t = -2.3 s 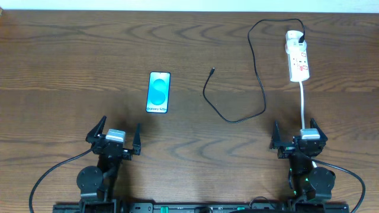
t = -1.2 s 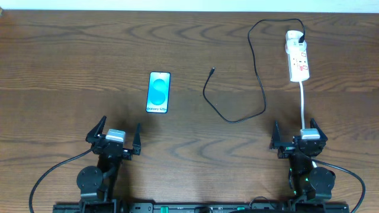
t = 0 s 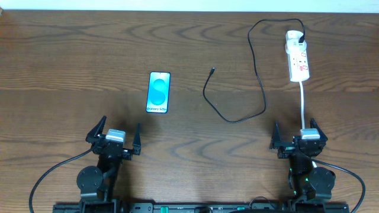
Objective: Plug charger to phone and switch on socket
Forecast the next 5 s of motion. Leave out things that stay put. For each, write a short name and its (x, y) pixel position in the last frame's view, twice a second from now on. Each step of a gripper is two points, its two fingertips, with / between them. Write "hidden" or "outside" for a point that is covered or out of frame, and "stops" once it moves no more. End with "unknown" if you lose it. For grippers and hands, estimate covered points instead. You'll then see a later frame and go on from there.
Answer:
robot's left gripper: (107, 117)/(138, 124) (107, 117)/(138, 124) (107, 117)/(138, 124) (107, 118)/(138, 124) (113, 100)/(143, 108) (122, 83)/(149, 88) (126, 88)/(151, 90) (110, 87)/(139, 83) (129, 79)/(157, 80) (138, 77)/(165, 80) (140, 85)/(165, 86)
robot's right gripper: (276, 121)/(309, 119) (276, 121)/(309, 119) (276, 121)/(309, 119) (276, 121)/(309, 119) (276, 121)/(310, 119) (275, 121)/(309, 119) (278, 123)/(314, 119) (285, 103)/(322, 100) (269, 89)/(299, 86) (266, 94)/(295, 91) (265, 95)/(294, 92)

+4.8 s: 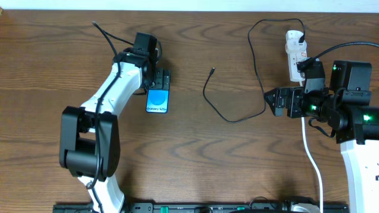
robot's left gripper: (140, 82)/(165, 84) (143, 88)/(168, 88) (144, 87)/(169, 88) (147, 88)/(172, 88) (146, 91)/(171, 91) (147, 90)/(171, 90) (150, 91)/(168, 91) (150, 90)/(168, 91) (150, 90)/(168, 91) (149, 90)/(168, 89) (142, 79)/(160, 70)

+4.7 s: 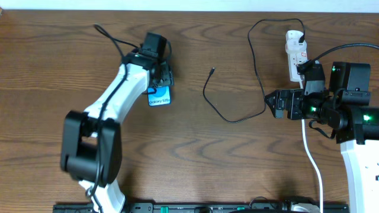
smartphone with blue screen: (158, 86) (160, 91) (166, 93) (177, 92) (182, 90) (183, 89) (182, 89) (180, 89) (175, 90) (170, 90) (168, 91)
robot's left gripper: (148, 82)/(167, 79) (142, 87)/(157, 73) (157, 103)/(166, 83) (171, 101)/(176, 79) (178, 101)/(182, 78) (179, 101)/(183, 78) (178, 101)/(182, 78) (176, 101)/(179, 79) (171, 101)/(174, 79) (164, 101)/(168, 79) (163, 101)/(167, 79)
robot's right gripper: (266, 97)/(296, 95) (266, 88)/(293, 95) (263, 88)/(289, 97) (263, 88)/(289, 97) (263, 87)/(289, 96) (263, 87)/(289, 96) (262, 87)/(288, 96) (246, 83)/(272, 89) (214, 75)/(236, 80) (186, 76)/(204, 79) (174, 83)/(186, 85)

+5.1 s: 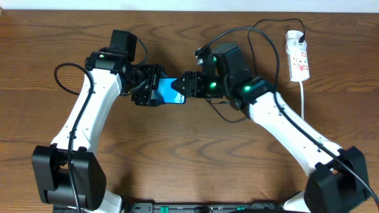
smartphone with blue screen: (168, 91) (166, 92) (165, 92) (165, 92) (165, 92) (175, 86) (184, 80) (192, 73) (198, 66) (204, 59) (204, 45)
robot's left gripper: (163, 101)/(167, 79) (161, 103)/(165, 81) (161, 103)/(164, 81) (161, 103)/(165, 81) (161, 102)/(165, 81) (163, 92)/(163, 91) (155, 98)/(160, 85) (153, 94)/(168, 75) (167, 84)/(182, 63) (165, 76)/(176, 51) (169, 67)/(178, 44)
robot's right gripper: (171, 86)/(183, 87) (170, 90)/(177, 91) (169, 90)/(174, 91) (170, 90)/(173, 90) (171, 90)/(172, 90) (171, 90)/(171, 90) (194, 76)/(194, 76) (204, 68)/(204, 68) (215, 59)/(215, 59) (214, 57)/(214, 57) (215, 45)/(215, 45)

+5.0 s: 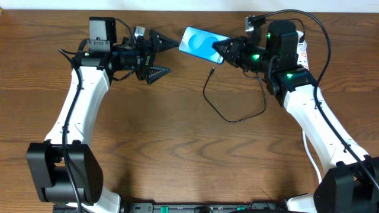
smartphone with blue screen: (204, 45) (194, 25) (175, 37) (172, 36) (170, 32) (168, 30) (167, 32) (167, 37) (164, 43) (160, 46) (159, 47)
robot's left gripper: (169, 67)/(178, 44) (168, 47)/(173, 22) (166, 39)/(169, 20) (164, 30)/(166, 15) (163, 25)/(164, 16) (162, 21)/(162, 20) (159, 19)/(159, 18) (160, 29)/(160, 28) (161, 34)/(161, 33) (158, 37)/(158, 36) (158, 37)/(158, 36)
robot's right gripper: (215, 45)/(215, 45) (201, 30)/(201, 30) (183, 39)/(183, 39) (179, 38)/(179, 38) (179, 36)/(179, 36) (178, 36)/(178, 36) (174, 36)/(175, 43) (200, 27)/(205, 39) (213, 54)/(225, 61) (206, 56)/(216, 58) (205, 66)/(213, 68)

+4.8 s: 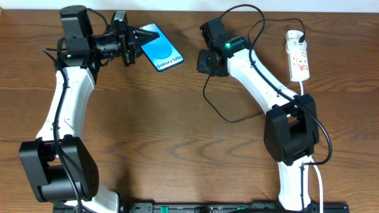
smartphone with blue screen: (159, 47) (159, 47) (159, 47) (159, 47) (159, 47) (159, 49) (159, 55) (157, 57) (158, 59) stops
black charging cable: (258, 79) (258, 79) (258, 79) (258, 79) (259, 78) (260, 78) (263, 81) (262, 84) (255, 84) (249, 85) (247, 84)
robot's left gripper: (158, 37)/(158, 36) (158, 37)/(158, 36) (158, 37)/(158, 36) (158, 37)/(158, 36) (158, 37)/(158, 36) (158, 38)/(158, 37) (159, 43)/(159, 42) (159, 46)/(159, 46) stops
robot's right gripper: (203, 66)/(211, 68) (206, 73)/(214, 75) (206, 74)/(212, 75) (207, 75)/(213, 76) (207, 73)/(212, 74) (208, 76)/(208, 76) (207, 86)/(207, 86) (204, 97)/(204, 97) (188, 100)/(188, 100) (175, 96)/(175, 96) (172, 95)/(172, 95)

